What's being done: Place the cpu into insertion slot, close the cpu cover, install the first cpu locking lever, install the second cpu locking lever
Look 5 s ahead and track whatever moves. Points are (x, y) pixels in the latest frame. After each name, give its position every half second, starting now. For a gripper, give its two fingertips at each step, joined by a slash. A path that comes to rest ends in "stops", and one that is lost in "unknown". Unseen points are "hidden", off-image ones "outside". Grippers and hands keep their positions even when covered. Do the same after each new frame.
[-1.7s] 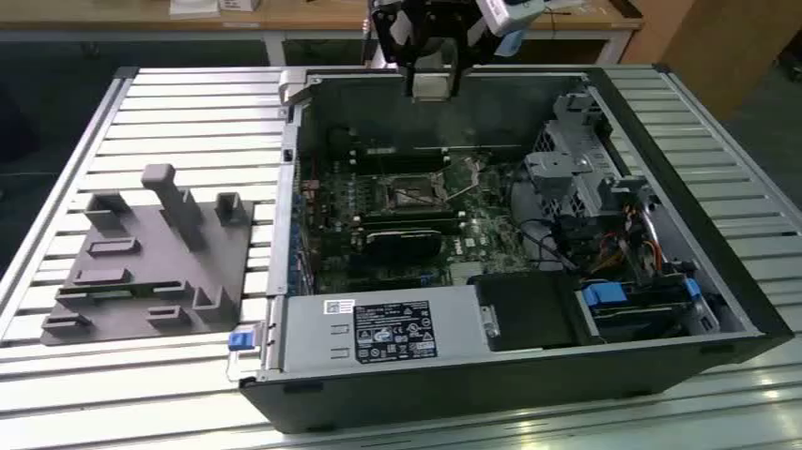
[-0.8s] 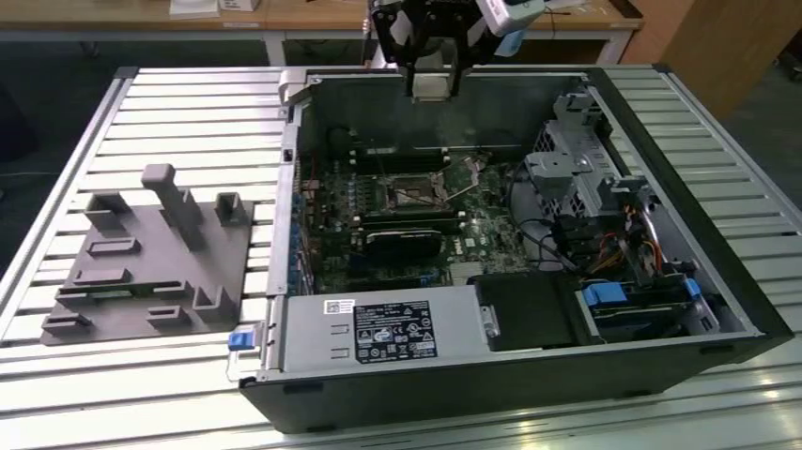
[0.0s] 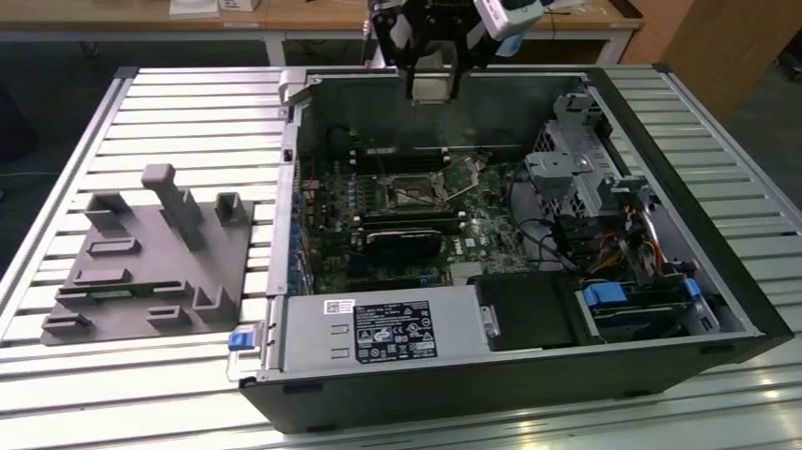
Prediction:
silver CPU chip: (431, 90) (431, 94) (430, 98) (430, 101) (429, 105) (429, 110) (428, 115) (427, 119) (427, 123) (426, 129) (425, 135)
gripper: (449, 107)/(413, 107) (448, 111)/(413, 111) (448, 115)/(412, 115) (447, 118)/(412, 118) (447, 121)/(412, 121) (446, 124)/(411, 125) (445, 128)/(411, 128) (445, 132)/(410, 133) (444, 137)/(410, 137) (443, 142)/(409, 142) (442, 147)/(409, 148)

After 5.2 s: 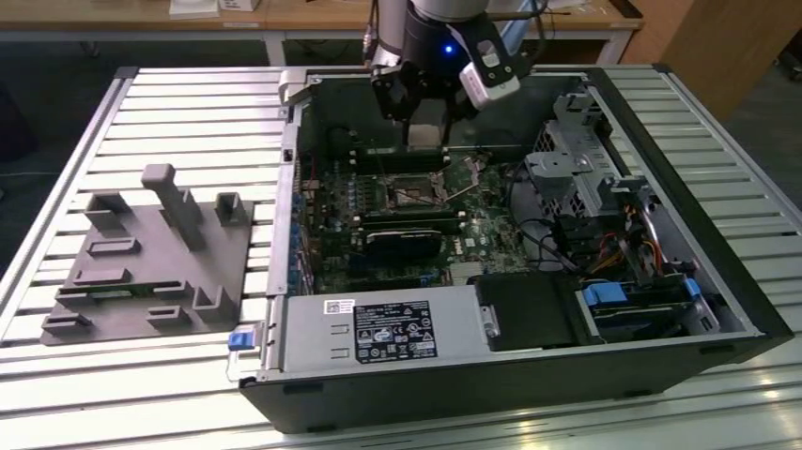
silver CPU chip: (425, 138) (424, 142) (423, 147) (422, 152) (422, 158) (421, 163) (420, 166) (420, 169) stops
gripper: (441, 149)/(409, 150) (440, 154)/(408, 155) (440, 159)/(408, 159) (439, 163)/(407, 164) (438, 168)/(407, 169) (437, 173)/(406, 174) (436, 176)/(406, 177) (435, 178)/(405, 179) stops

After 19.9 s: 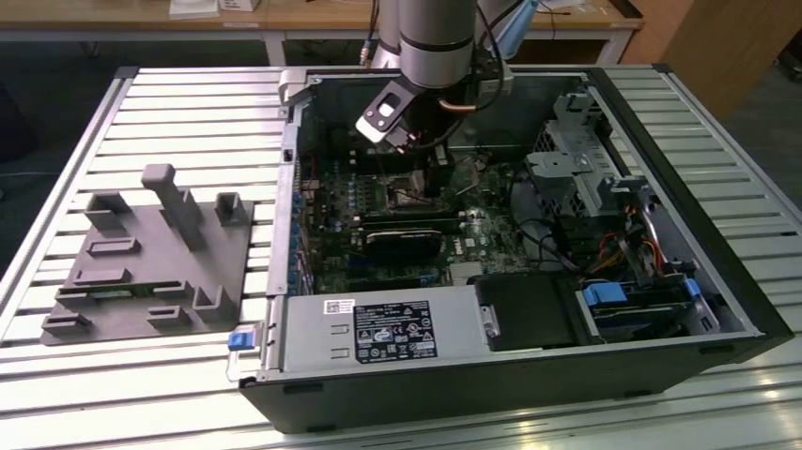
silver CPU chip: (425, 179) (422, 180) (419, 181) (416, 182) (414, 184) (413, 186) stops
gripper: (432, 201)/(426, 178) (431, 200)/(424, 178) (426, 201)/(420, 179) (422, 203)/(416, 181) (420, 204)/(414, 182) (419, 206)/(413, 184) stops

